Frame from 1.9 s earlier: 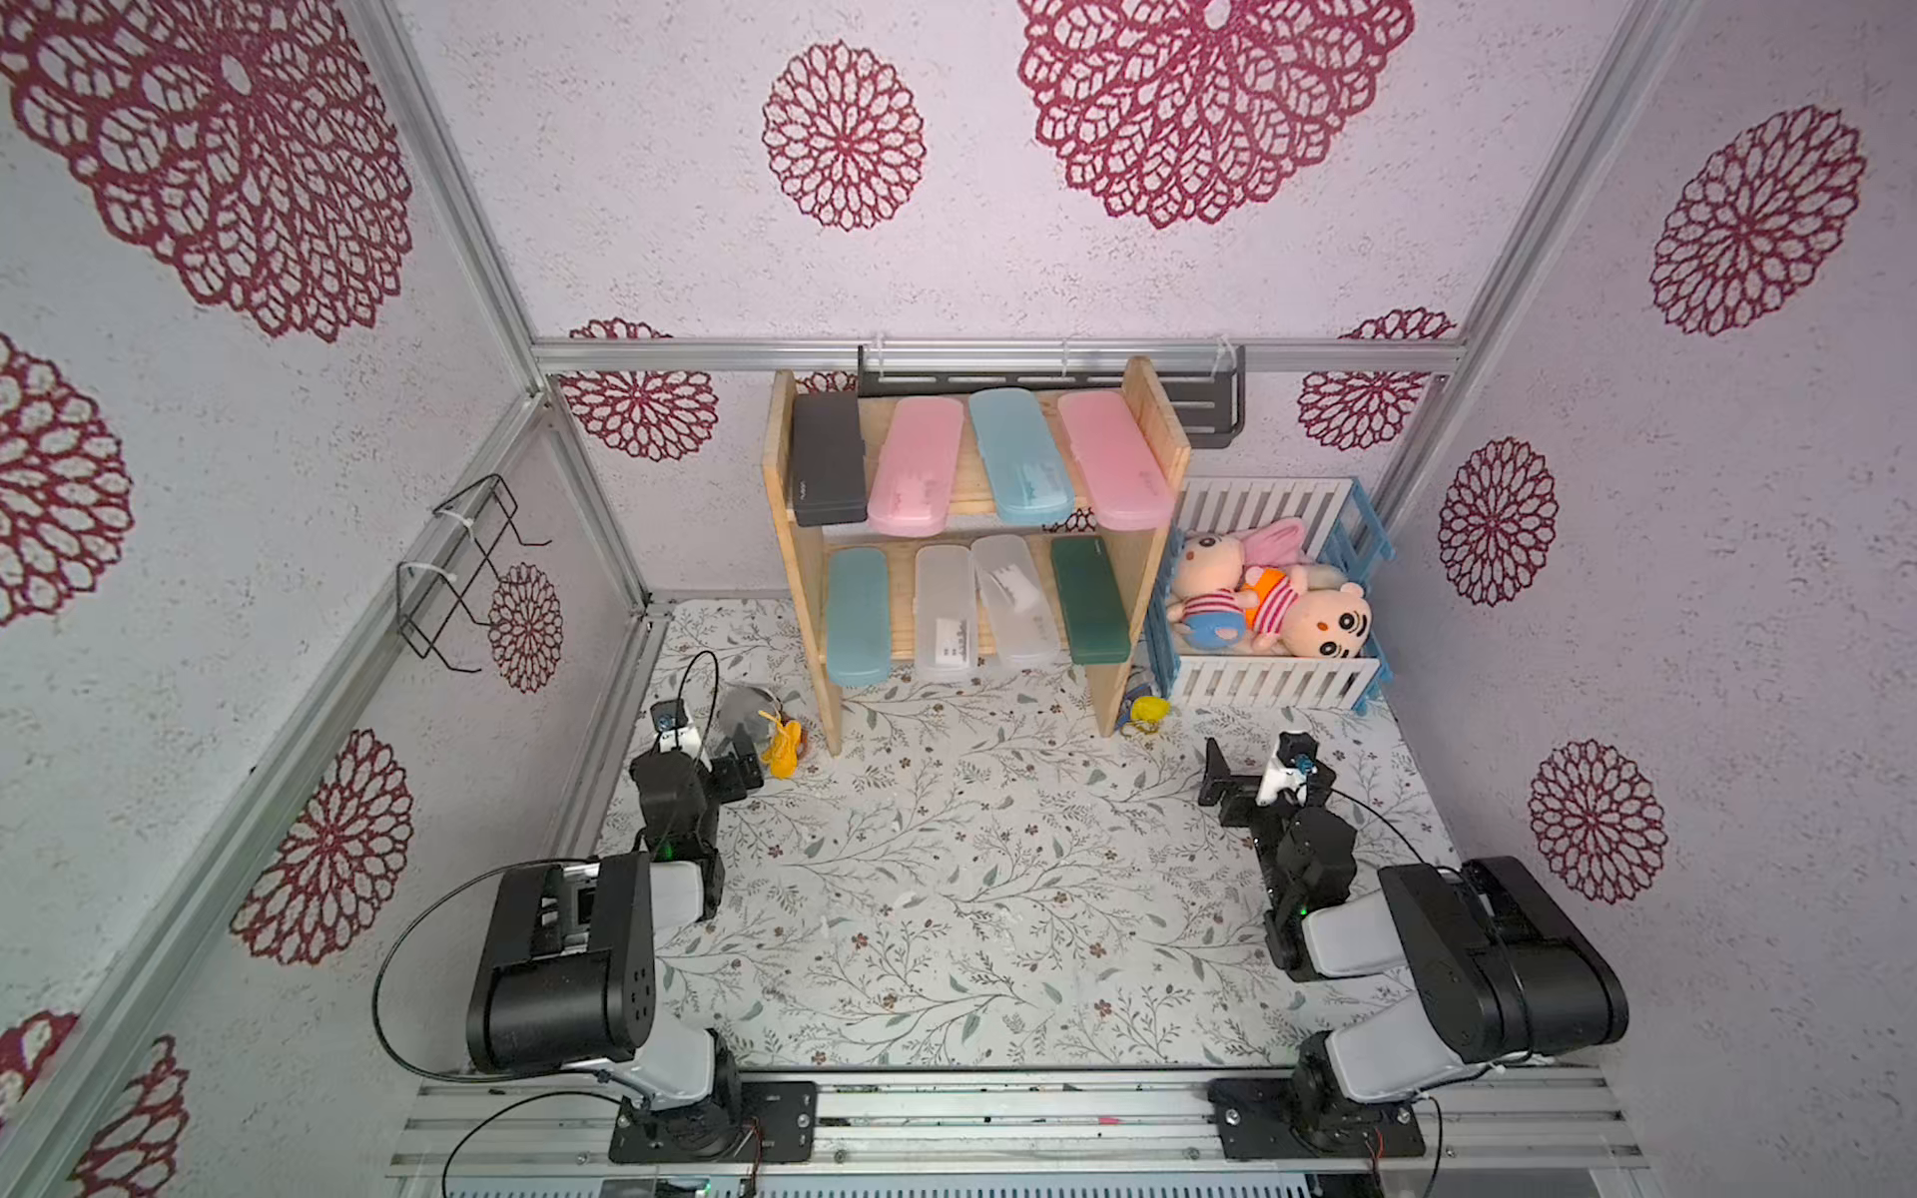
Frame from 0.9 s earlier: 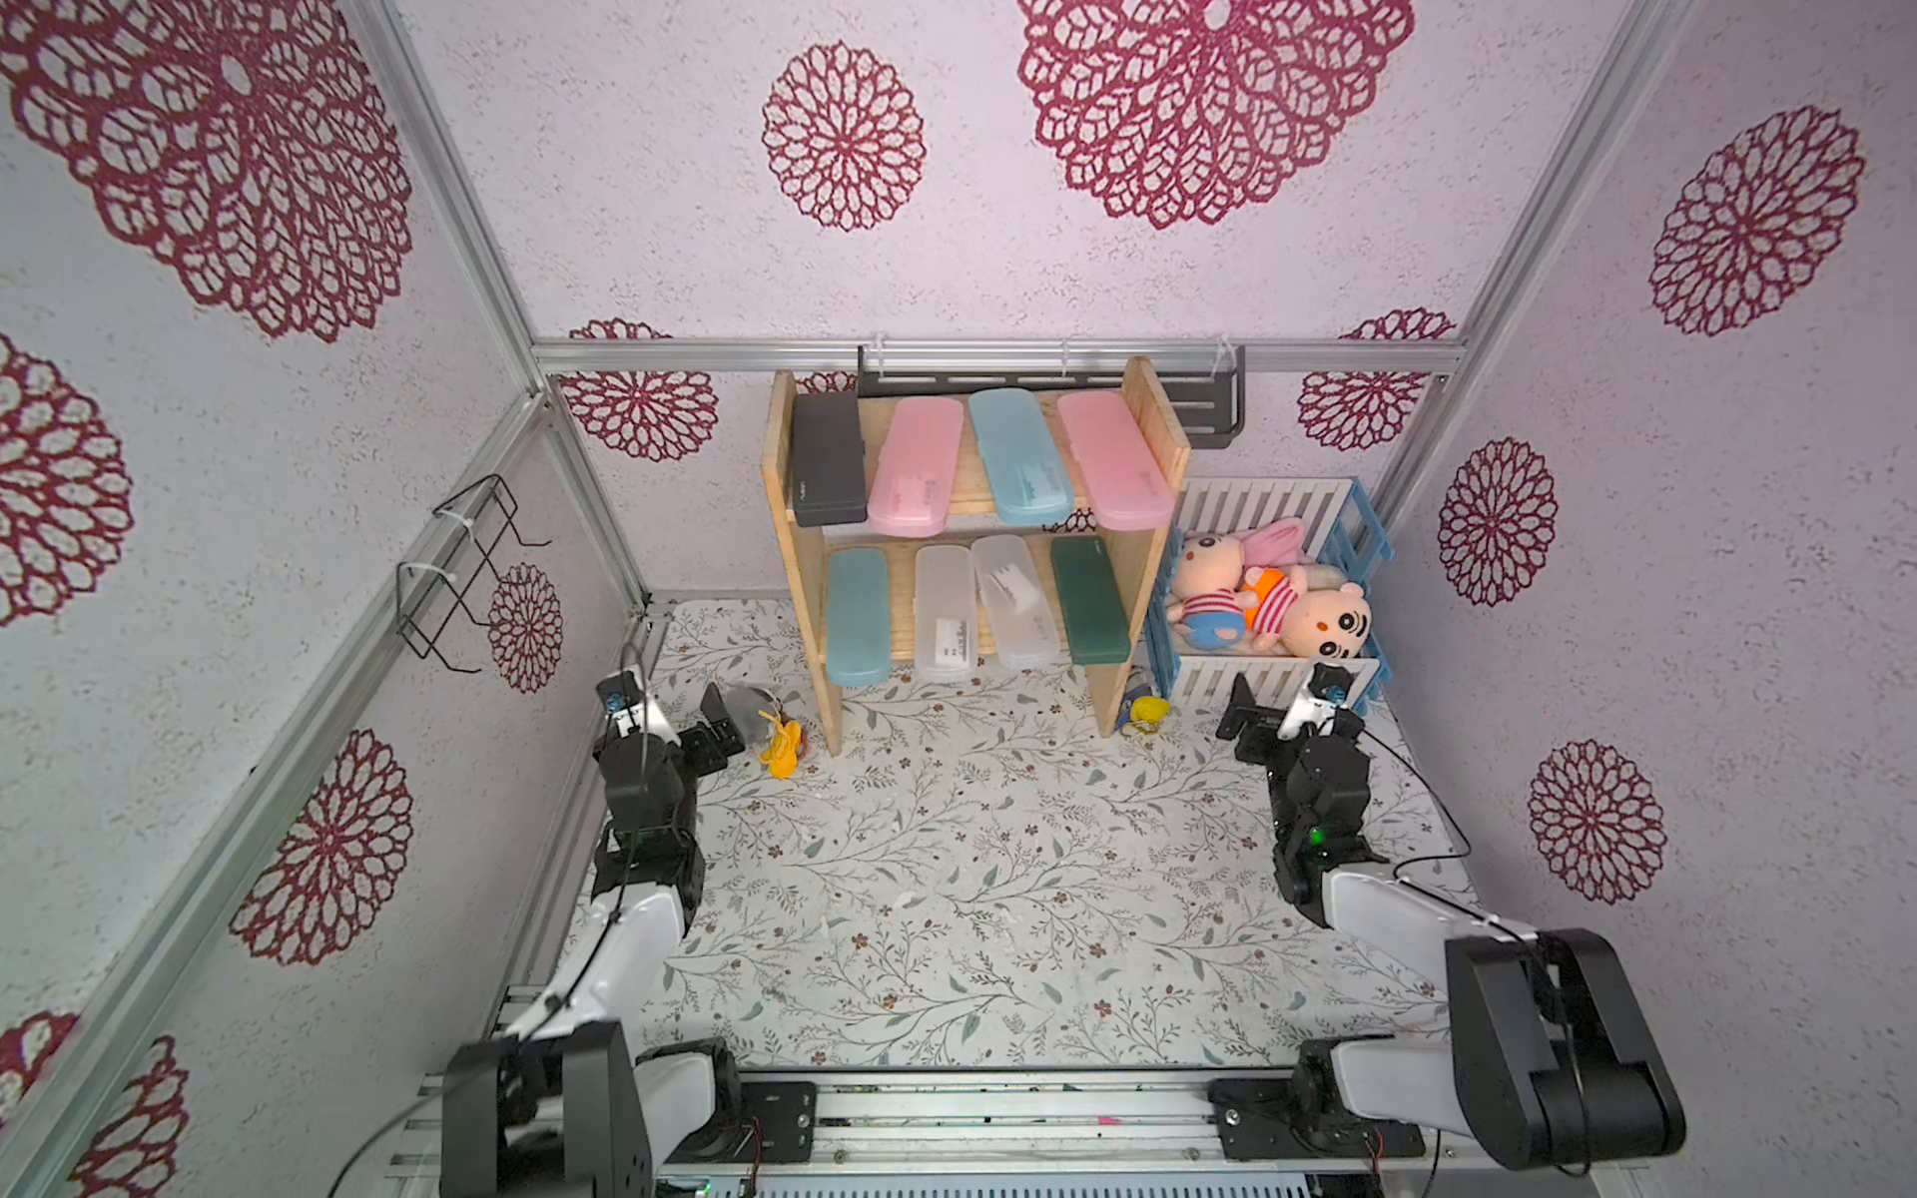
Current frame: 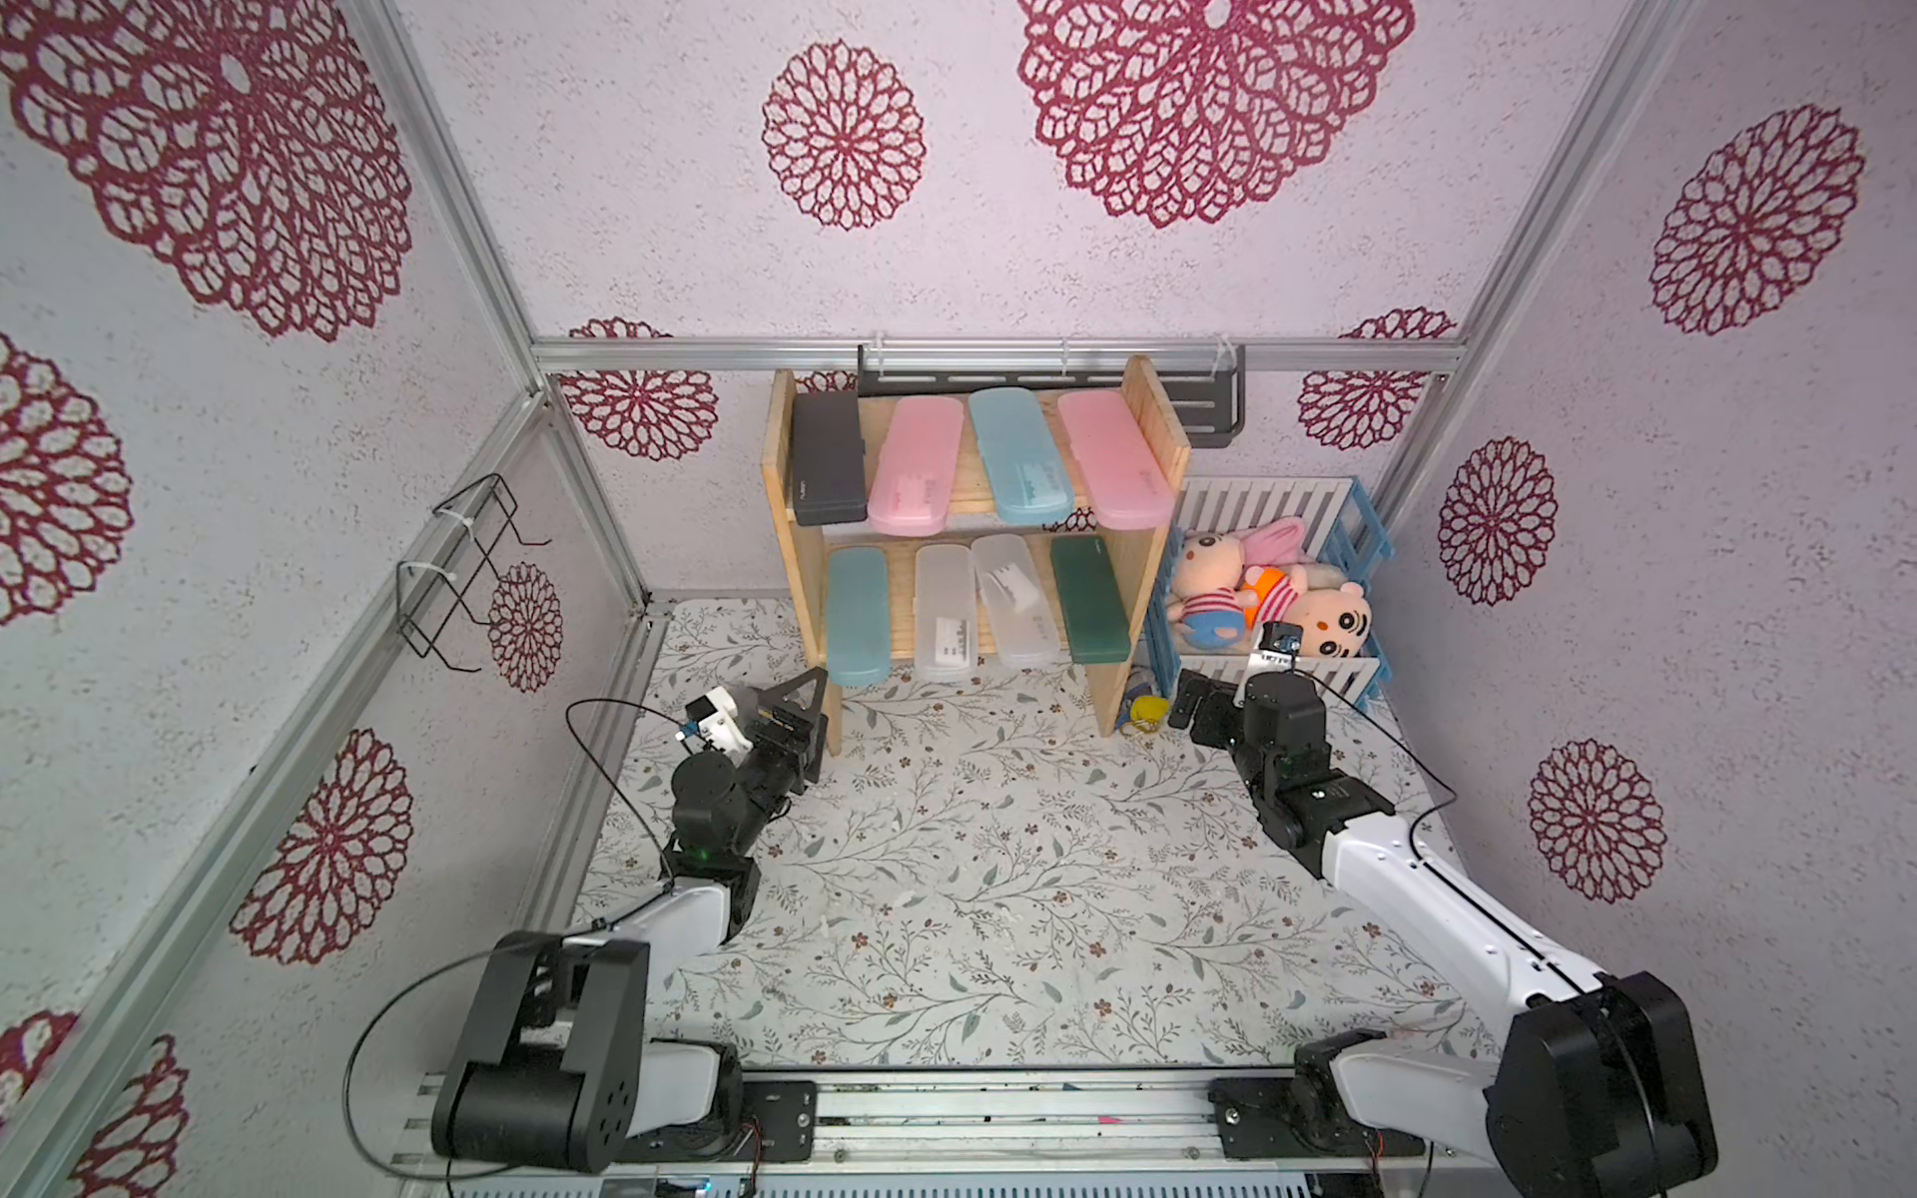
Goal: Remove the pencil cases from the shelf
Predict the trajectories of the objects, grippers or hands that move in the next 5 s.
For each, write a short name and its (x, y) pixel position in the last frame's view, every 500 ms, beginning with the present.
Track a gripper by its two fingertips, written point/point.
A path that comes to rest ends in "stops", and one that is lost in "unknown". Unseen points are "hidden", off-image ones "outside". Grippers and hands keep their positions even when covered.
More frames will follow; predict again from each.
light blue pencil case: (857, 611) (857, 611) (857, 611) (857, 611) (849, 643) (822, 704) (789, 706) (765, 709) stops
robot's left gripper: (822, 716)/(821, 672) (857, 675)/(848, 638) (855, 663)/(857, 631) (863, 663)/(864, 654) (850, 686)/(851, 685) (811, 781)/(811, 781) (784, 800)/(785, 800) (759, 796)/(760, 796) (752, 805)/(752, 805) (748, 806)/(749, 806) (707, 808)/(778, 805)
robot's right gripper: (1181, 676)/(1259, 692) (1171, 677)/(1248, 691) (1165, 681)/(1241, 695) (1163, 679)/(1240, 692) (1168, 680)/(1245, 692) (1169, 694)/(1245, 704) (1019, 764)/(1077, 761) (811, 695)/(873, 688) (709, 736)/(777, 719) (695, 740)/(744, 724) (719, 751)/(781, 725)

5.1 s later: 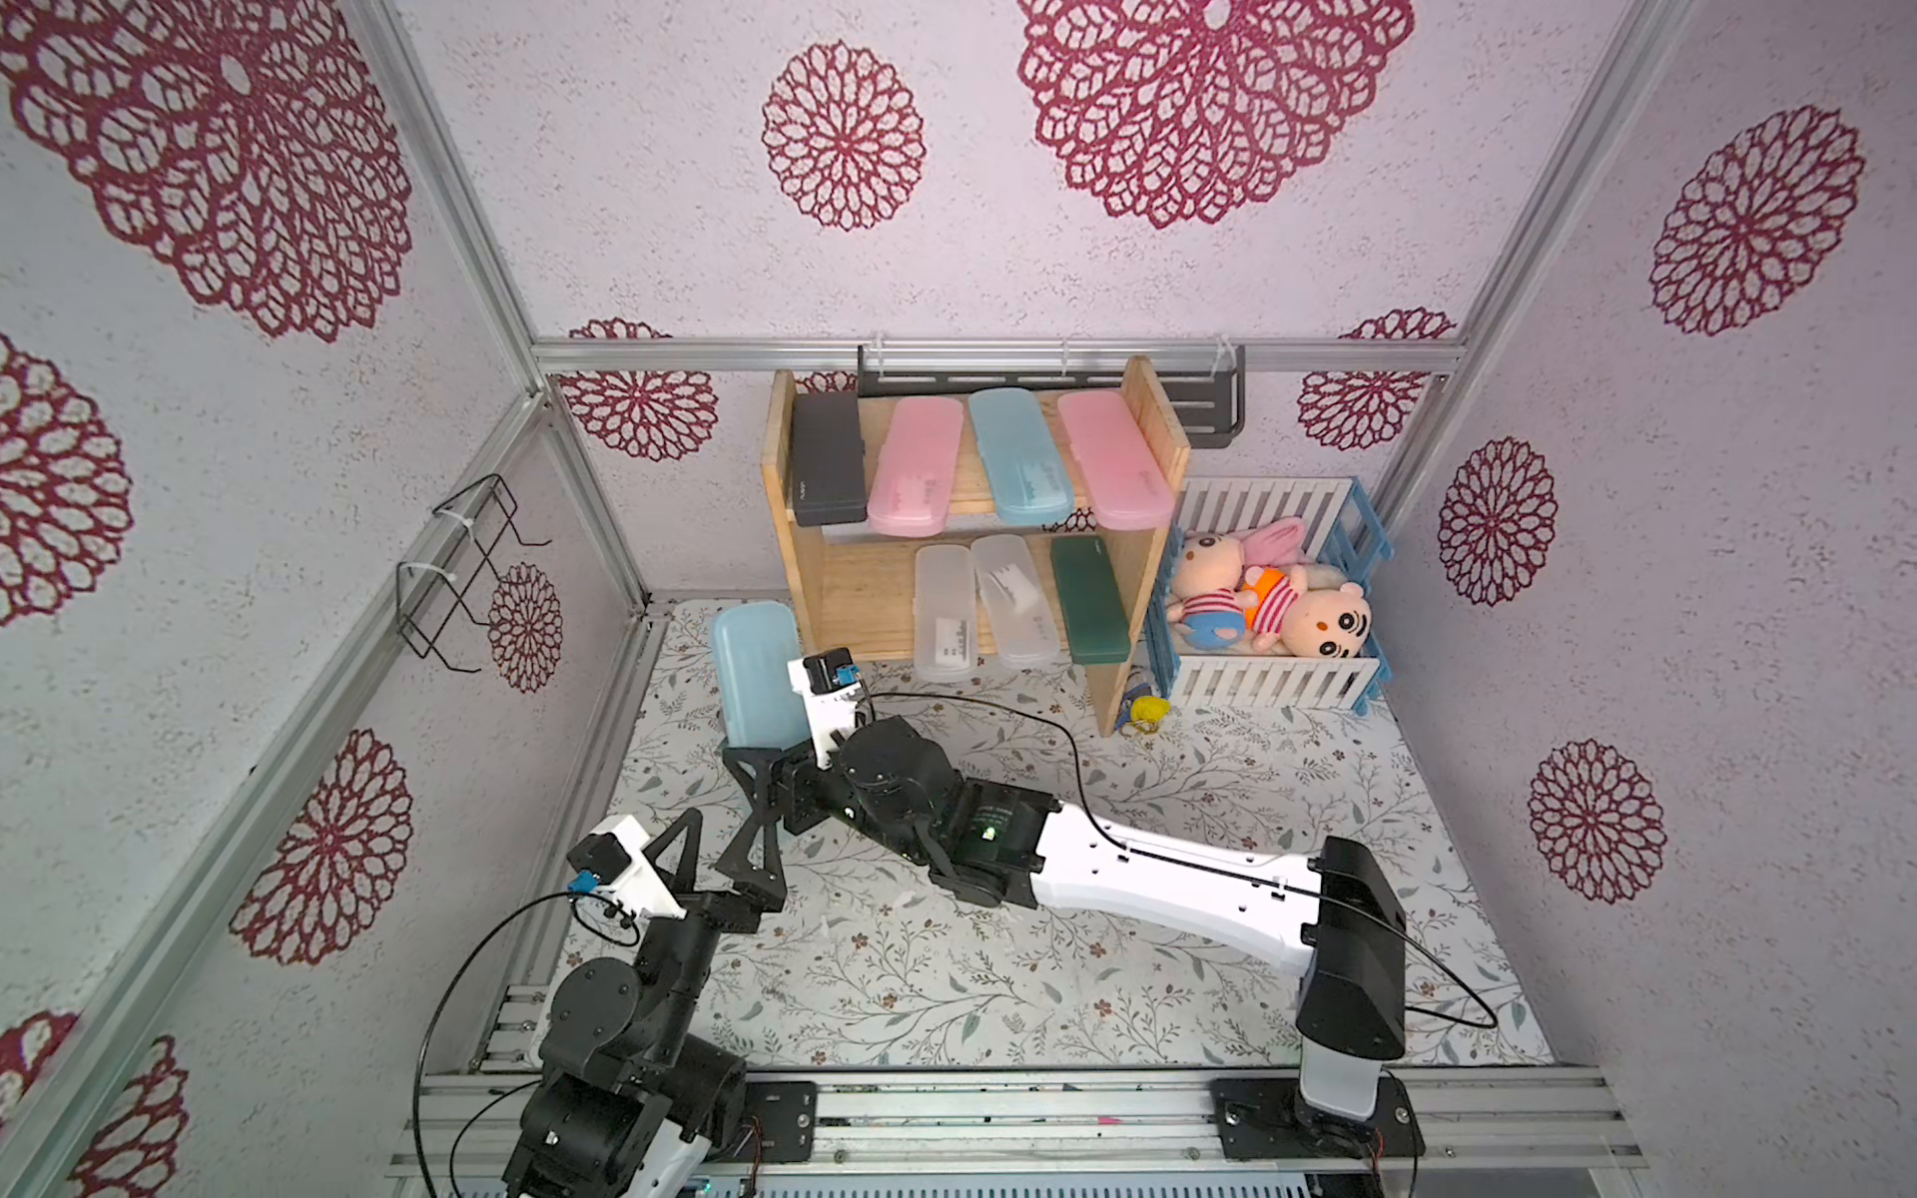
light blue pencil case: (764, 710) (1003, 761) (1150, 827) (1138, 842) stops
clear pencil case: (944, 611) (944, 611) (944, 611) (944, 611) (944, 611) (944, 611) (944, 611) (944, 611) (946, 611) (936, 653) (922, 711)
robot's left gripper: (701, 811)/(772, 804) (661, 805)/(729, 786) (713, 793)/(779, 766) (714, 785)/(781, 760) (768, 770)/(822, 740) (879, 707)/(907, 668) (921, 677)/(942, 634) (937, 675)/(954, 635) (944, 661)/(948, 652) (925, 687)/(926, 687) (914, 794)/(915, 794)
robot's right gripper: (729, 754)/(791, 727) (969, 790)/(1027, 765) (1119, 845)/(1175, 838) (1108, 860)/(1161, 856) (1101, 830)/(1171, 823) (1112, 724)/(1187, 720) (1122, 716)/(1198, 711) (1131, 715)/(1207, 711) (1134, 716)/(1211, 712) (1142, 708)/(1220, 704) (1035, 745)/(1095, 738)

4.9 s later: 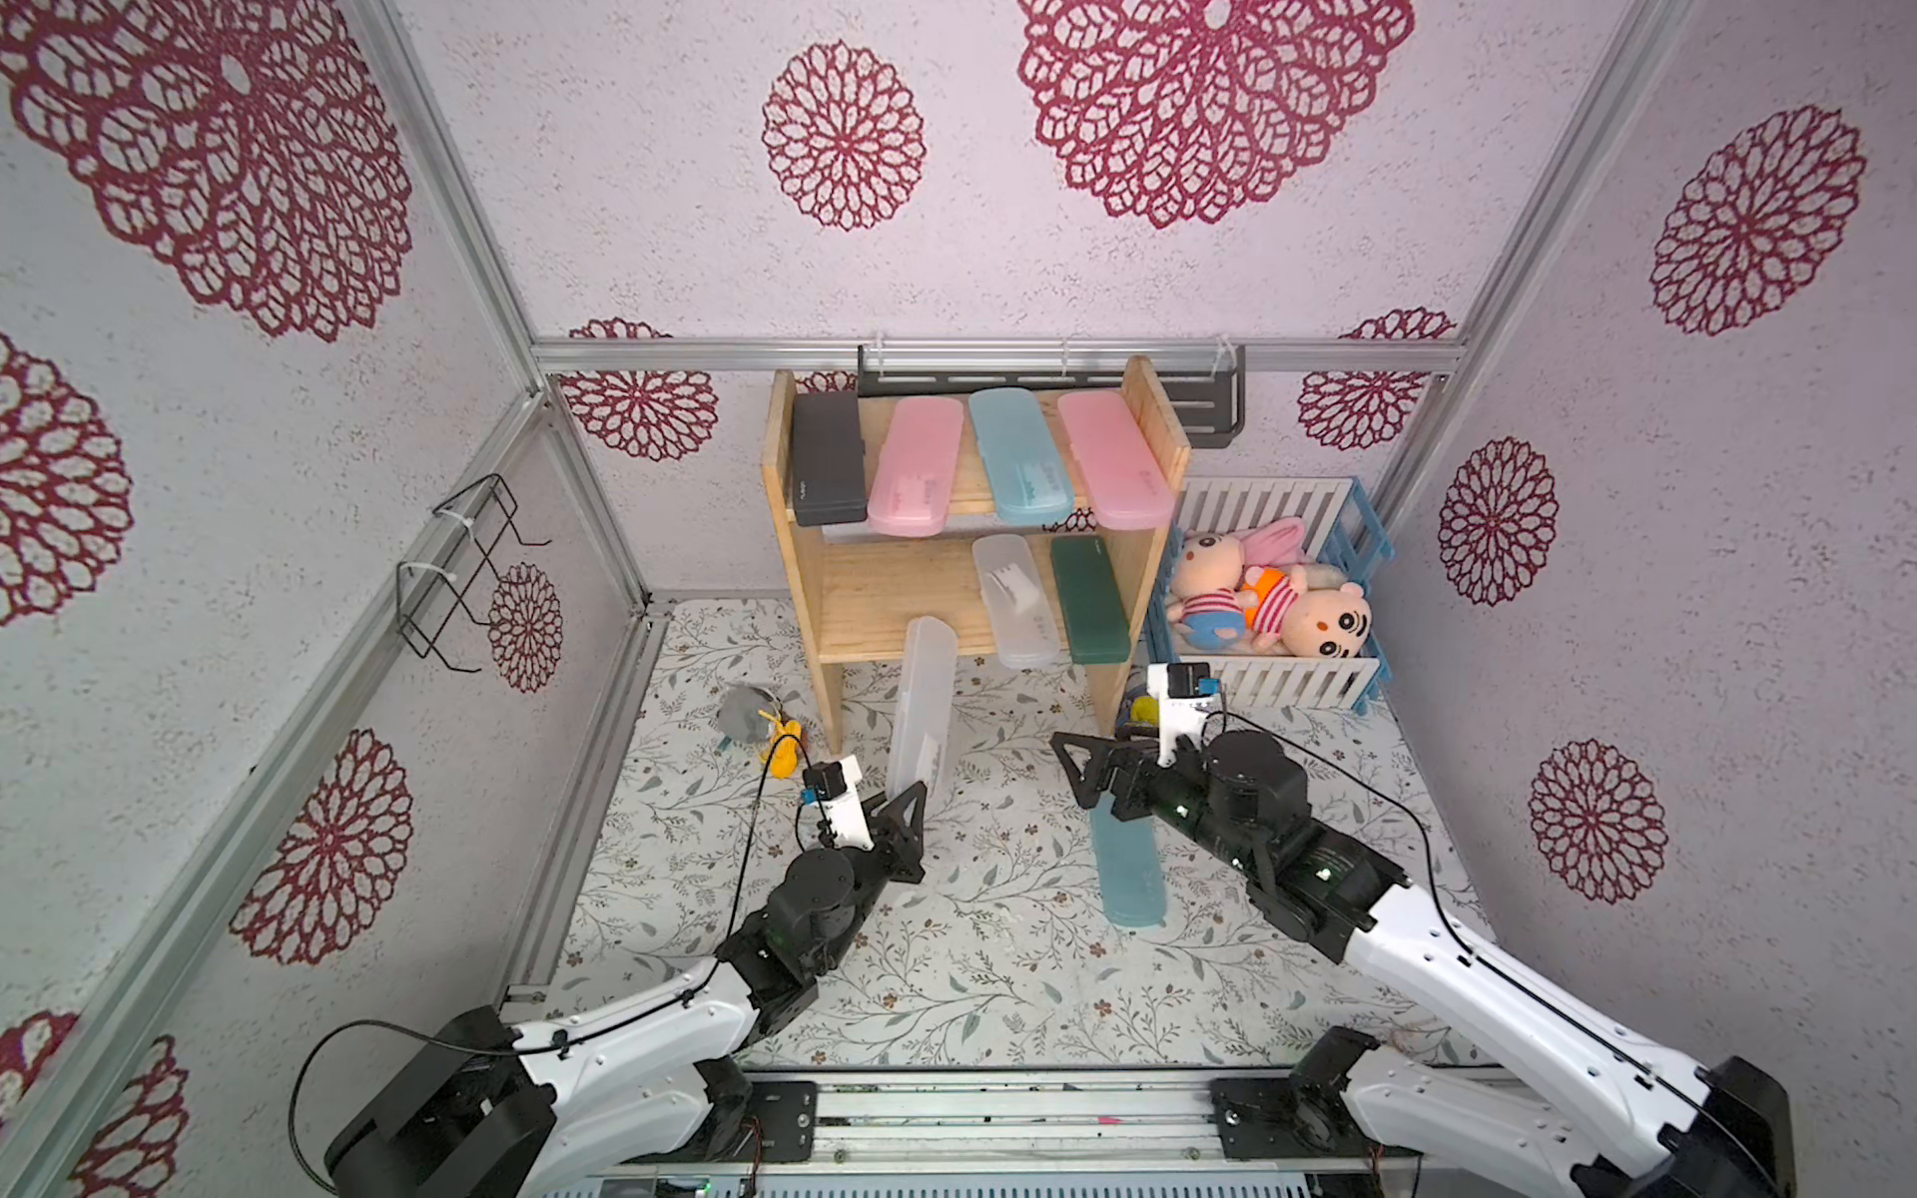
clear pencil case: (923, 707) (908, 734) (869, 736) (850, 743) (902, 745) (1062, 743) (1210, 765) (1204, 779) (1198, 818) stops
robot's left gripper: (914, 786)/(915, 786) (898, 813)/(899, 814) (865, 817)/(866, 817) (854, 823)/(855, 823) (861, 829)/(864, 830) (816, 822)/(890, 824) (820, 817)/(894, 819) (813, 799)/(888, 799) (801, 808)/(878, 805) (803, 800)/(880, 791) (906, 749)/(961, 724)
robot's right gripper: (1053, 740)/(1115, 733) (934, 751)/(985, 748) (863, 741)/(914, 734) (822, 735)/(877, 726) (827, 751)/(874, 745) (995, 768)/(1049, 759) (1184, 773)/(1252, 770) (1179, 784)/(1243, 779) (1173, 828)/(1234, 822) (1161, 824)/(1233, 820) (1179, 681)/(1258, 688)

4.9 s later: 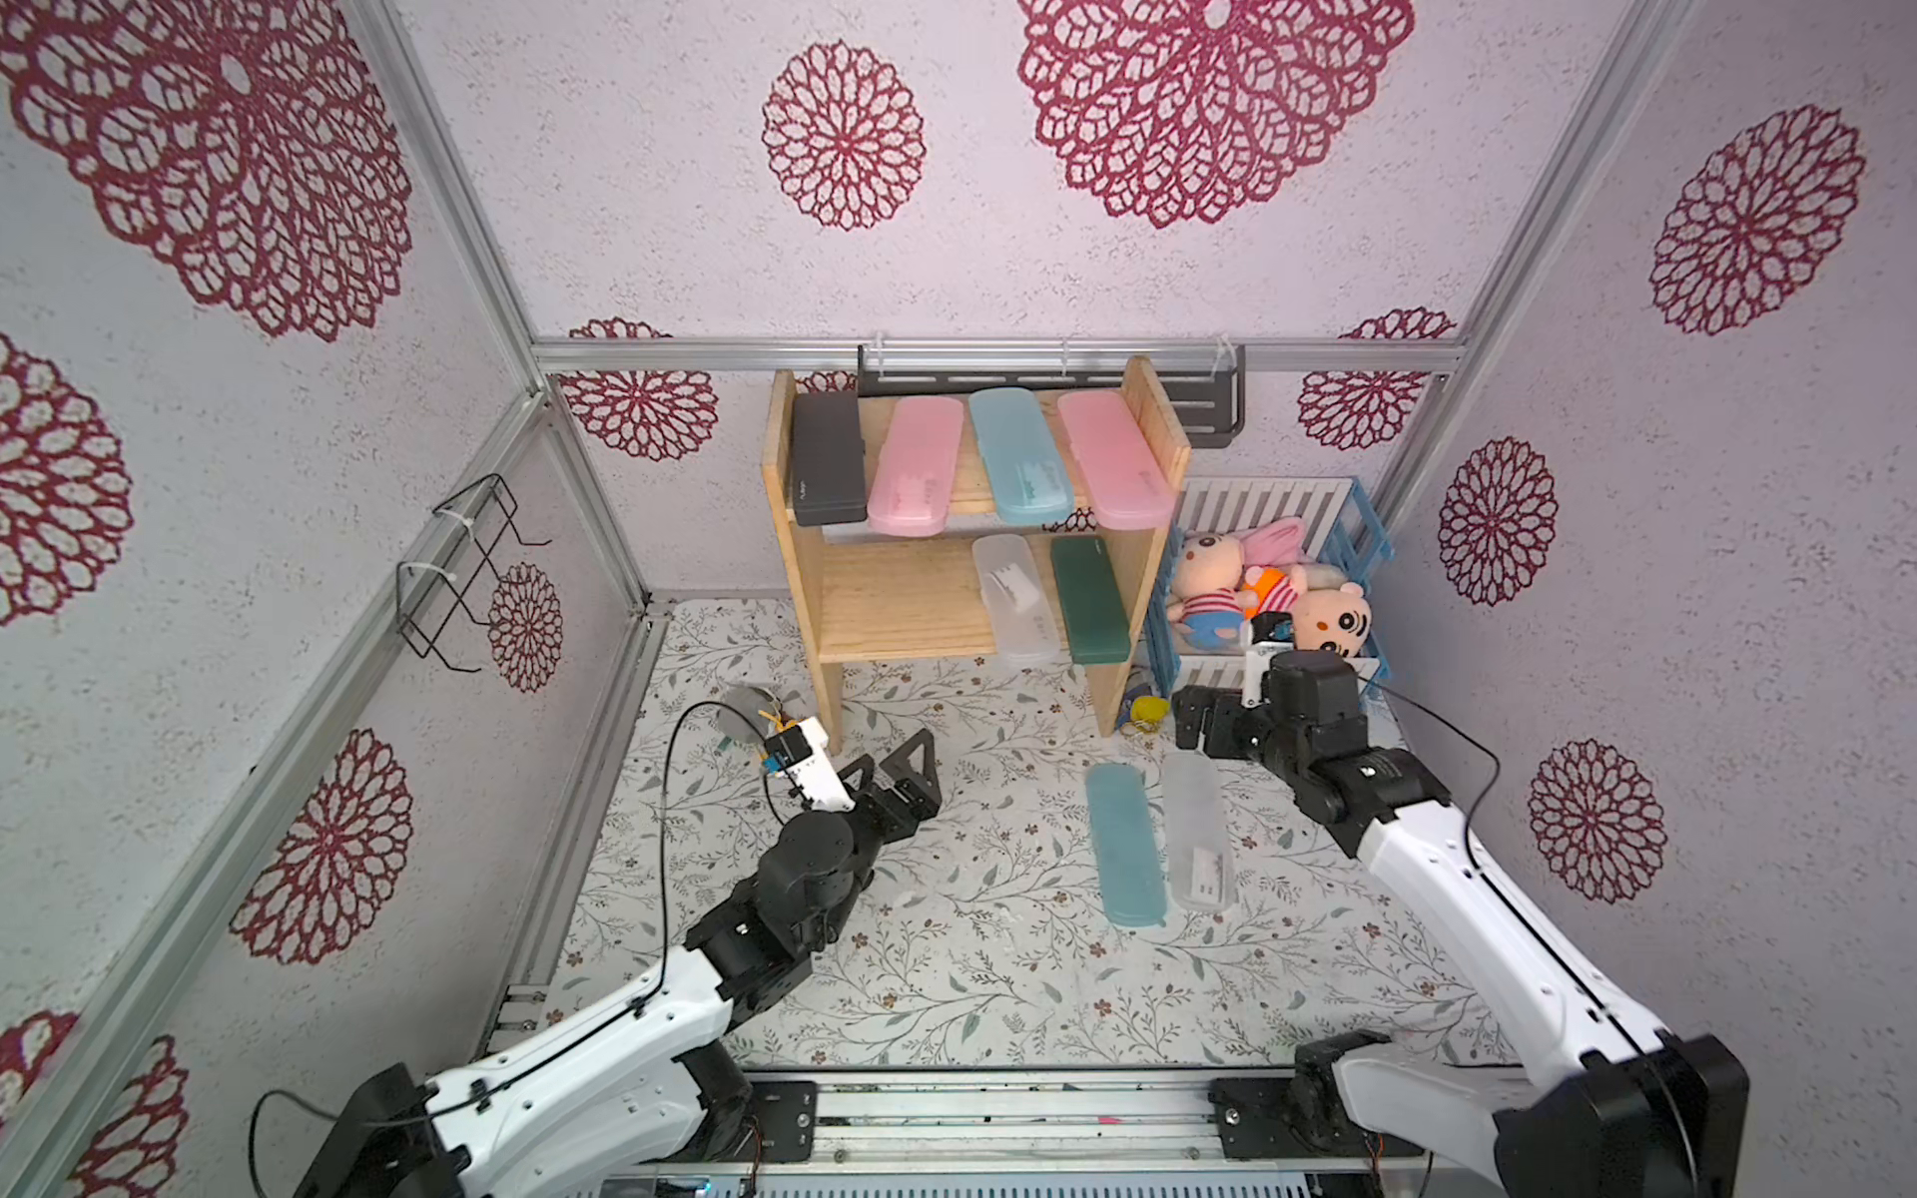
clear pencil case: (1015, 599) (1015, 599) (1015, 599) (1015, 599) (1015, 599) (1015, 599) (1006, 603) (975, 657) (939, 713) (905, 748) (889, 757)
robot's left gripper: (870, 759)/(928, 735) (986, 708)/(1026, 678) (987, 696)/(1010, 657) (1004, 670)/(1021, 630) (1011, 659)/(1023, 629) (1016, 659)/(1023, 639) (1021, 646)/(1021, 646) (959, 727)/(959, 727) (907, 826)/(908, 826) (886, 844)/(887, 844) (871, 847)/(871, 847)
robot's right gripper: (1173, 702)/(1252, 706) (1171, 676)/(1246, 682) (1163, 675)/(1237, 680) (1164, 680)/(1238, 685) (1168, 679)/(1242, 683) (1171, 679)/(1245, 683) (1172, 681)/(1247, 684) (1140, 700)/(1211, 698) (979, 779)/(1027, 766) (889, 770)/(941, 761) (867, 767)/(922, 762)

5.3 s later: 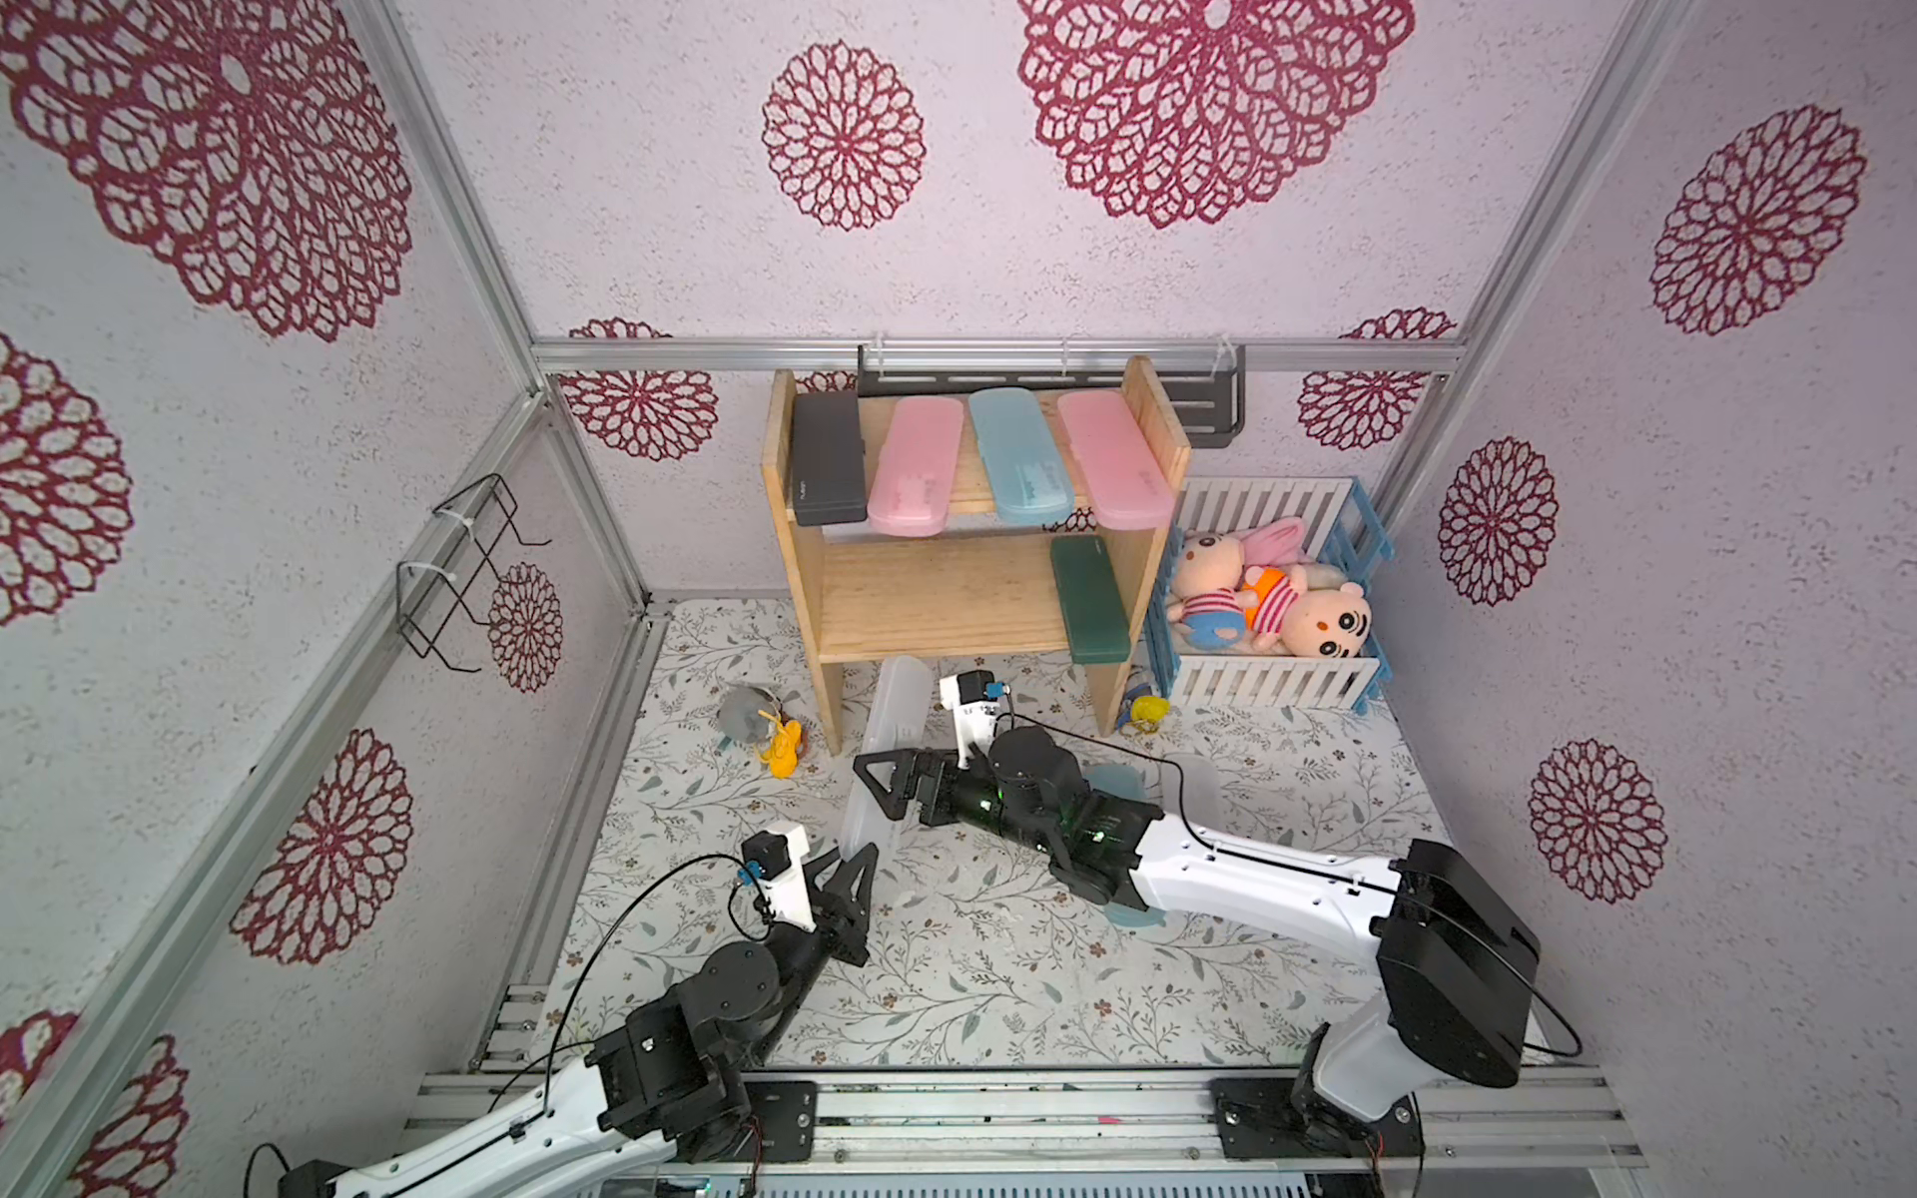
clear pencil case: (884, 761) (881, 764) (1028, 764) (1246, 764) (1285, 797) (1272, 801) stops
robot's left gripper: (867, 848)/(867, 848) (846, 845)/(882, 853) (793, 831)/(866, 837) (811, 822)/(880, 834) (824, 827)/(893, 841) (812, 826)/(879, 837) (807, 829)/(873, 837) (895, 787)/(959, 789) (1036, 699)/(1074, 691) (1061, 675)/(1094, 648) (1077, 672)/(1110, 637)
robot's right gripper: (855, 765)/(910, 763) (854, 768)/(901, 769) (1024, 737)/(1081, 734) (1210, 768)/(1279, 769) (1258, 804)/(1326, 804) (1241, 812)/(1304, 809) (1233, 798)/(1308, 795) (1270, 680)/(1352, 704) (1245, 665)/(1315, 695) (1237, 660)/(1306, 685) (1227, 666)/(1294, 690)

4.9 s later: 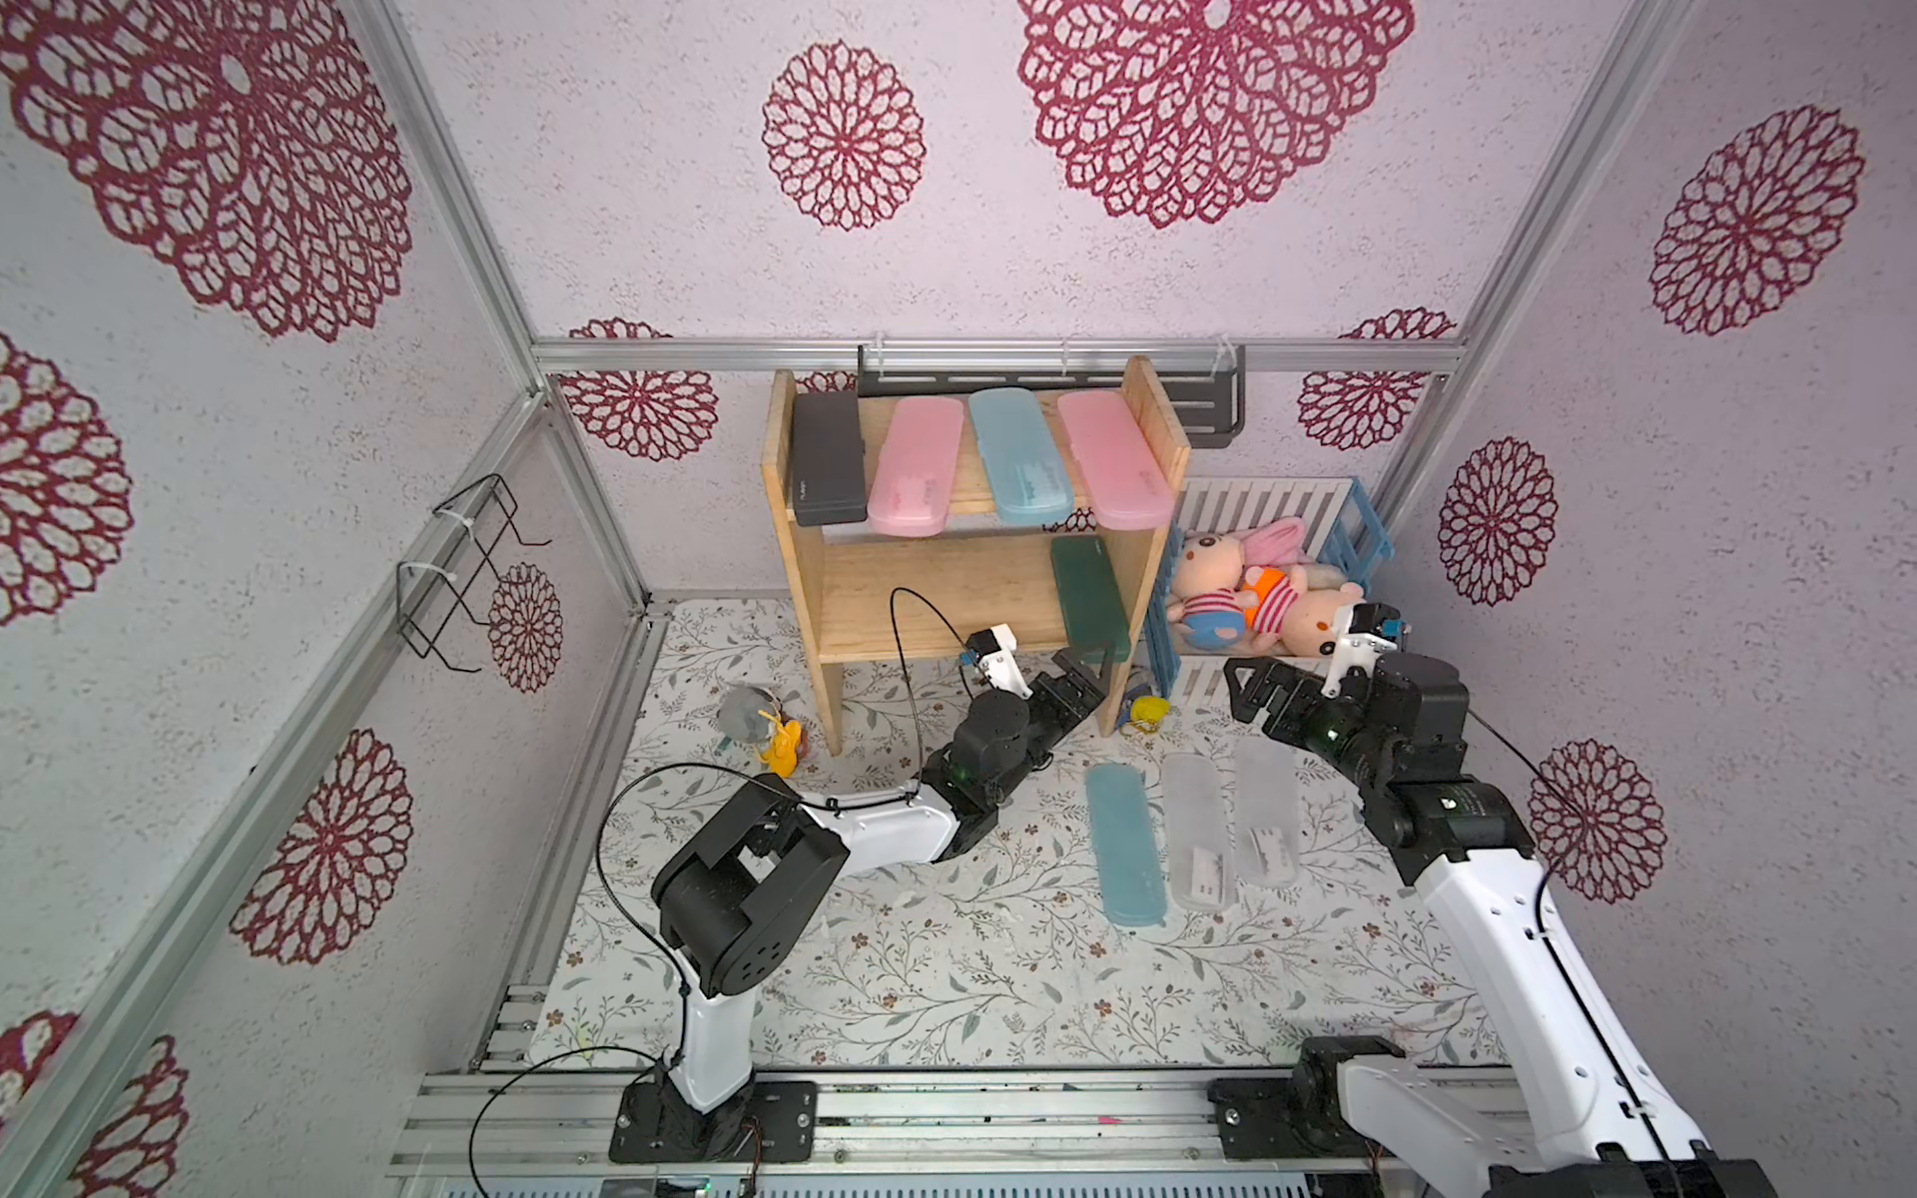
dark green pencil case: (1087, 599) (1087, 593) (1087, 593) (1087, 593) (1087, 593) (1087, 593) (1090, 602) (1048, 629) (1026, 704) (1012, 728) (998, 738)
robot's left gripper: (1074, 671)/(1108, 637) (1066, 686)/(1099, 649) (1066, 680)/(1098, 642) (1063, 642)/(1093, 602) (1074, 640)/(1104, 602) (1083, 643)/(1102, 617) (1093, 650)/(1102, 639) (1051, 681)/(1053, 679) (1006, 772)/(1010, 772) (1000, 801)/(1004, 802) (981, 812)/(986, 814)
robot's right gripper: (1229, 665)/(1297, 689) (1224, 673)/(1290, 697) (1222, 671)/(1288, 695) (1214, 667)/(1281, 690) (1210, 668)/(1277, 691) (1207, 675)/(1273, 697) (1207, 679)/(1274, 700) (1208, 685)/(1280, 706) (1084, 724)/(1146, 730) (976, 735)/(1032, 735) (969, 732)/(1019, 733)

